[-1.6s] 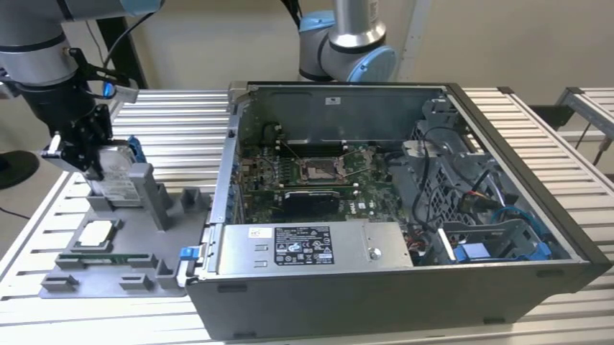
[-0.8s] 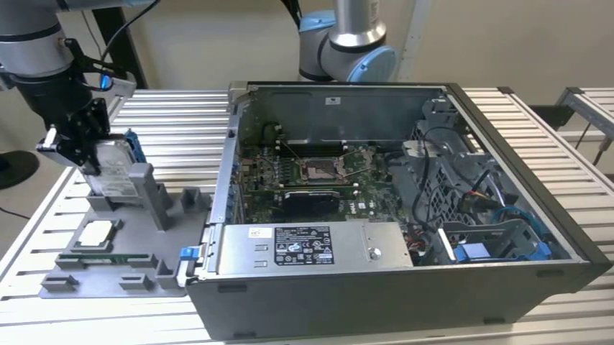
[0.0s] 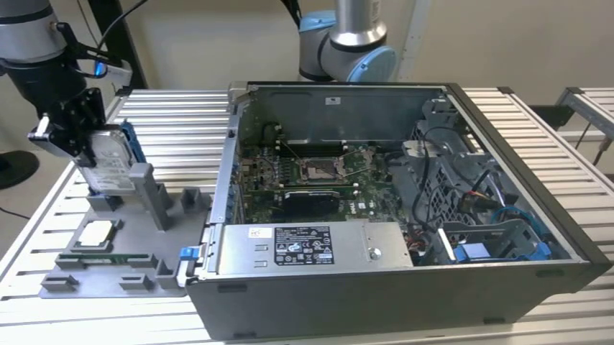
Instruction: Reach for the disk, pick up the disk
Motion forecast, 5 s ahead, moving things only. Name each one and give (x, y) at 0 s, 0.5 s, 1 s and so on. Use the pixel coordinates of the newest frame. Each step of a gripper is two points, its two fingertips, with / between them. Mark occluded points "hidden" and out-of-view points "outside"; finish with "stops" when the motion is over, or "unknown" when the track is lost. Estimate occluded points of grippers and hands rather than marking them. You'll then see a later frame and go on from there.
hard disk in blue caddy: (113, 160) (111, 156) (110, 152) (108, 147) (106, 143) (104, 138) (102, 134) (100, 129) (97, 125) (94, 119) (91, 113)
gripper: (97, 161)/(97, 161) (95, 157)/(95, 157) (92, 152)/(92, 152) (89, 147)/(89, 147) (87, 143)/(87, 143) (84, 139)/(84, 139) (81, 134)/(81, 134) (78, 129)/(78, 129) (75, 124)/(75, 124) (72, 120)/(72, 120) (69, 114)/(69, 114)

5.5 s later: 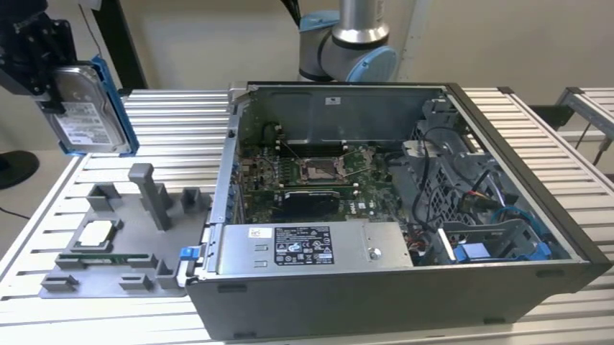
hard disk in blue caddy: (87, 107) (84, 101) (81, 95) (78, 89) (75, 82) (71, 75) (68, 69) (65, 63) (61, 56) (58, 50) (58, 48)
gripper: (65, 108)/(65, 108) (62, 102)/(62, 102) (58, 95)/(58, 95) (54, 89)/(54, 89) (50, 83)/(50, 83) (46, 76)/(46, 76) (42, 69)/(42, 69) (38, 63)/(38, 63) (34, 57)/(34, 57) (30, 50)/(30, 50) (27, 45)/(27, 45)

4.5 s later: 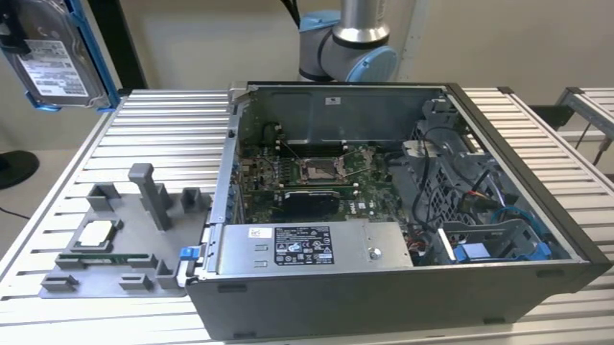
hard disk in blue caddy: (58, 50) (58, 48) (59, 47) (60, 46) (64, 45) (72, 45) (80, 45) (89, 45) (95, 45) (101, 45) (108, 45)
gripper: (30, 50)/(30, 50) (27, 45)/(27, 45) (27, 45)/(27, 45) (29, 45)/(29, 45) (37, 45)/(37, 45) (48, 44)/(48, 44) (57, 44)/(57, 44) (65, 44)/(65, 44) (72, 44)/(72, 44) (78, 44)/(78, 44) (86, 44)/(86, 44)

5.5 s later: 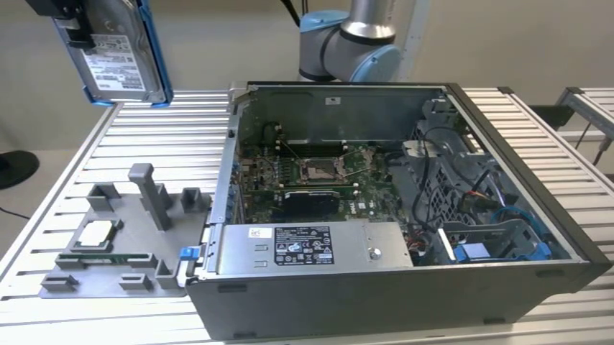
hard disk in blue caddy: (115, 45) (121, 45) (127, 45) (132, 45) (138, 45) (143, 45) (149, 45) (154, 45) (161, 45) (169, 45) (175, 45)
gripper: (93, 43)/(93, 43) (100, 43)/(100, 43) (105, 43)/(105, 43) (112, 43)/(112, 43) (118, 43)/(118, 43) (124, 43)/(124, 43) (129, 43)/(129, 43) (135, 43)/(135, 43) (141, 43)/(141, 43) (149, 42)/(149, 42) (157, 42)/(157, 42)

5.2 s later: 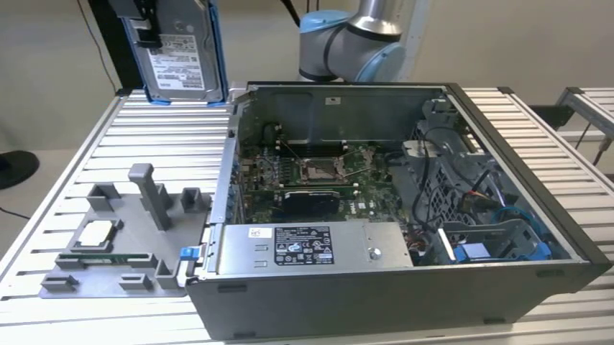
hard disk in blue caddy: (178, 45) (184, 45) (190, 45) (196, 45) (203, 45) (209, 45) (216, 45) (222, 45) (228, 45) (236, 45) (244, 45)
gripper: (160, 42)/(160, 42) (167, 42)/(167, 42) (174, 42)/(174, 42) (181, 42)/(181, 42) (187, 42)/(187, 42) (194, 42)/(194, 42) (201, 42)/(201, 42) (208, 41)/(208, 41) (214, 41)/(214, 41) (222, 41)/(222, 41) (229, 41)/(229, 41)

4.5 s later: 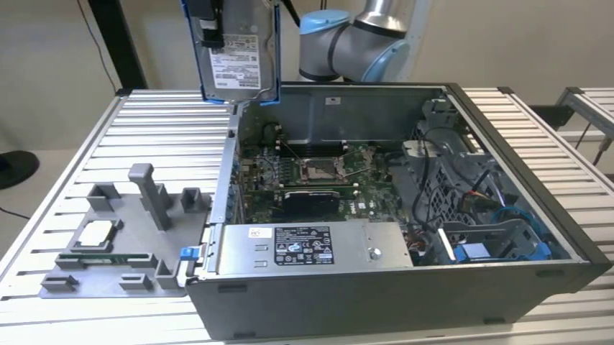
hard disk in blue caddy: (236, 45) (244, 45) (251, 45) (258, 45) (264, 45) (271, 45) (277, 45) (284, 45) (291, 45) (298, 45) (308, 45)
gripper: (222, 41)/(222, 41) (229, 41)/(229, 41) (237, 41)/(237, 41) (244, 41)/(244, 41) (250, 41)/(250, 41) (256, 41)/(256, 41) (263, 41)/(263, 41) (270, 40)/(270, 40) (277, 40)/(277, 40) (285, 40)/(285, 40) (294, 40)/(294, 40)

